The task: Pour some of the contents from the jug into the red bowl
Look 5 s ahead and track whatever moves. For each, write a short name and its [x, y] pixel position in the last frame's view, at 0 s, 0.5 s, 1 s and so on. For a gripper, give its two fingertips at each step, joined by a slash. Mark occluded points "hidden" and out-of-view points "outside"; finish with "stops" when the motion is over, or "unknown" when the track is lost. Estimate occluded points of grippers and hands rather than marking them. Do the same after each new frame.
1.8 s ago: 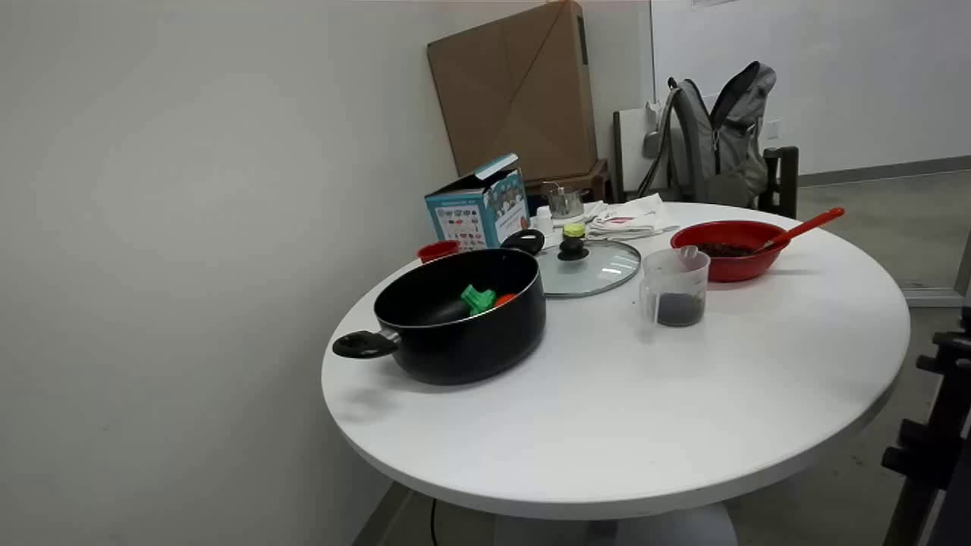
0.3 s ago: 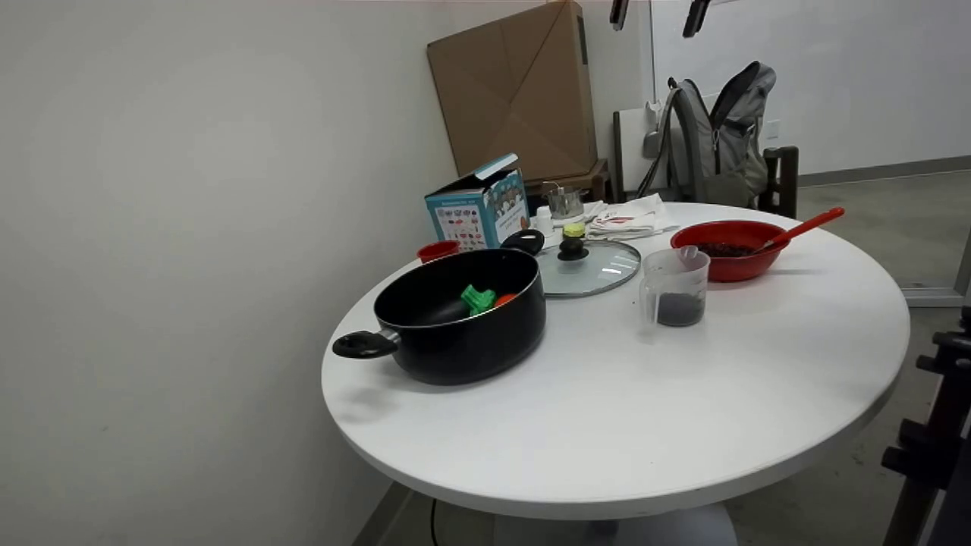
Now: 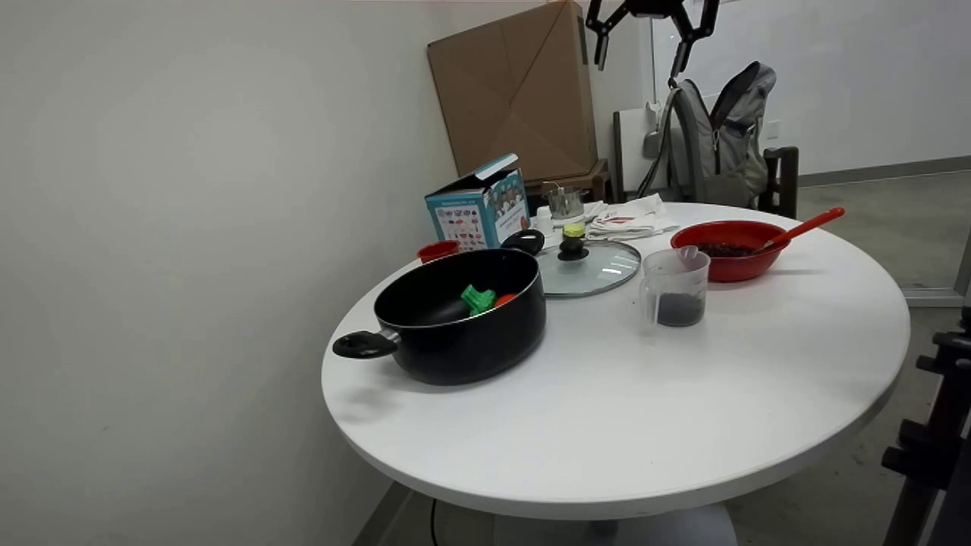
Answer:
clear plastic measuring jug: [674, 288] [674, 288] [674, 288] [674, 288] [674, 288] [674, 288] [674, 288] [672, 285] [670, 279] [657, 257] [649, 217]
gripper: [669, 75]/[602, 69] [656, 117]/[591, 108] [660, 165]/[606, 147] [673, 212]/[617, 194] [687, 245]/[626, 228] [684, 275]/[623, 259] [672, 288]/[614, 273] [654, 290]/[629, 283] [653, 285]/[636, 281] [641, 260]/[624, 256] [634, 210]/[616, 207]

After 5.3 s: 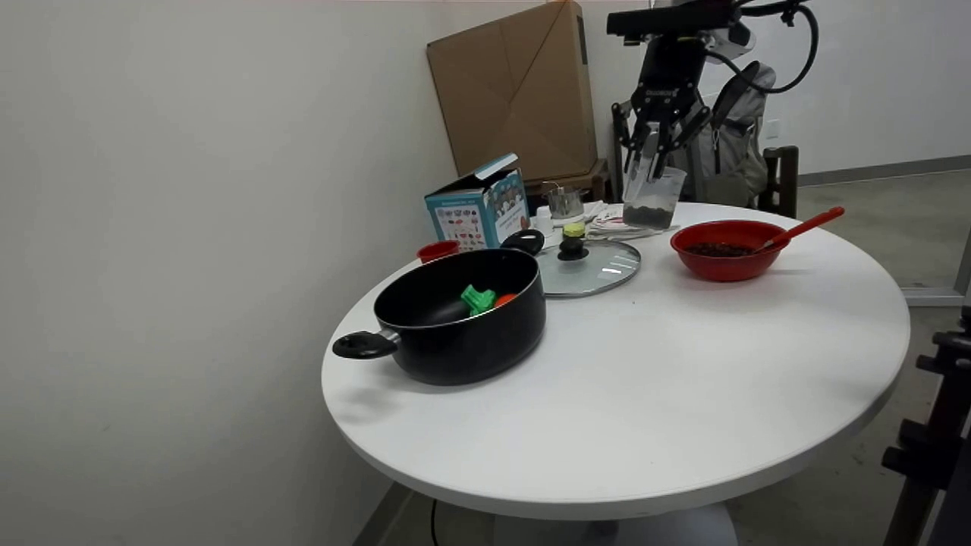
clear plastic measuring jug: [652, 194] [671, 198] [690, 202] [704, 199] [709, 182] [719, 172] [718, 162] [713, 154] [715, 163] [710, 163] [704, 167]
gripper: [649, 183]/[632, 181] [684, 164]/[666, 163] [697, 181]/[677, 181] [707, 171]/[687, 173] [709, 149]/[689, 152] [728, 139]/[707, 143] [725, 128]/[706, 132] [717, 120]/[697, 125] [721, 134]/[701, 139] [713, 132]/[696, 136] [699, 133]/[682, 138]

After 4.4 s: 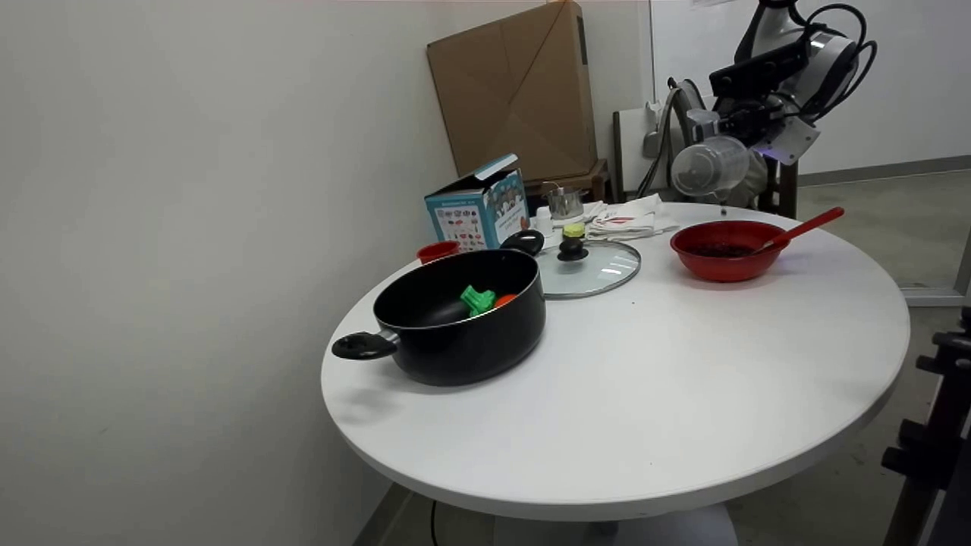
clear plastic measuring jug: [712, 162] [705, 166] [699, 170] [693, 172] [688, 166] [676, 172] [665, 187] [672, 219] [653, 228] [637, 231] [654, 253]
gripper: [716, 131]/[698, 136] [701, 133]/[684, 138] [695, 134]/[678, 139] [694, 145]/[677, 149] [691, 140]/[674, 144] [678, 141]/[660, 146] [669, 159]/[650, 164] [697, 214]/[679, 221] [697, 232]/[681, 239] [662, 237]/[646, 241] [677, 258]/[661, 262]

